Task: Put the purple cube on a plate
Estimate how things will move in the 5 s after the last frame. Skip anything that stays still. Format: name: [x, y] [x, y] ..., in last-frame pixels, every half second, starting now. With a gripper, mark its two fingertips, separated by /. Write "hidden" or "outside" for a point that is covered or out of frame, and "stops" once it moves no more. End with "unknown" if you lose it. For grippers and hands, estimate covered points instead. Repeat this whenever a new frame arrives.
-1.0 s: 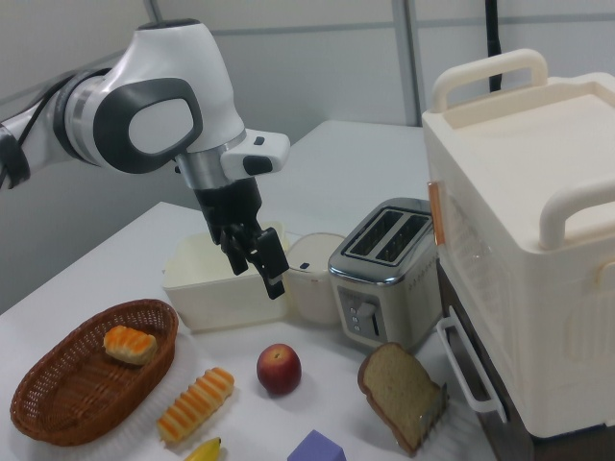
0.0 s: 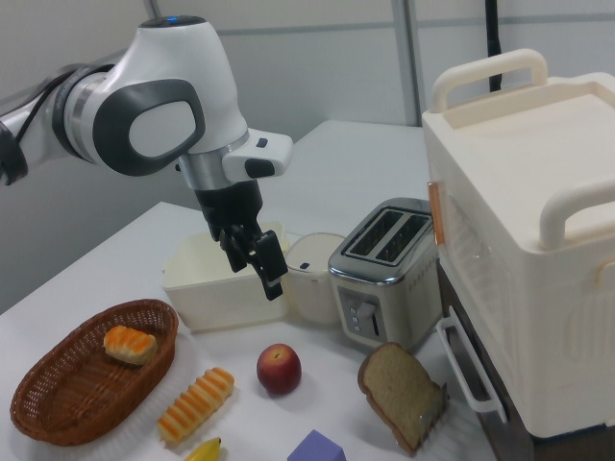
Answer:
purple cube: [317, 458] [317, 458] [317, 458] [317, 458] [317, 458] [317, 458] [317, 458] [317, 458] [317, 458] [324, 457] [330, 455]
gripper: [275, 296]/[243, 271] [269, 305]/[237, 279] [254, 353]/[221, 323] [294, 419]/[261, 381] [304, 447]/[271, 409] [306, 459]/[273, 422] [311, 446]/[278, 409] outside/[280, 425] outside/[305, 438] outside/[316, 446] outside/[325, 449]

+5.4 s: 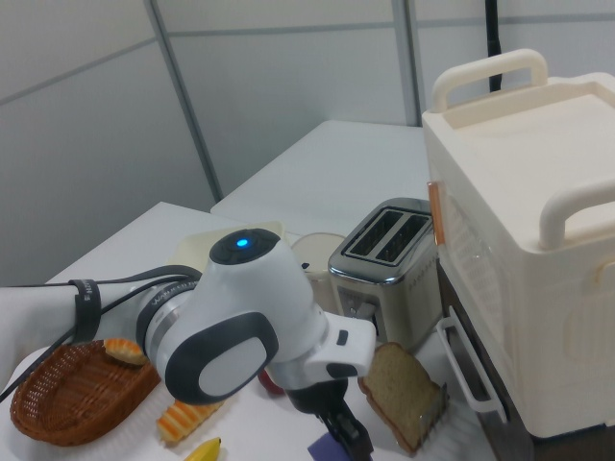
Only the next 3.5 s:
gripper: outside/[342, 438] outside outside outside outside outside/[376, 433] [315, 341]/[284, 311] [278, 318]/[249, 293]

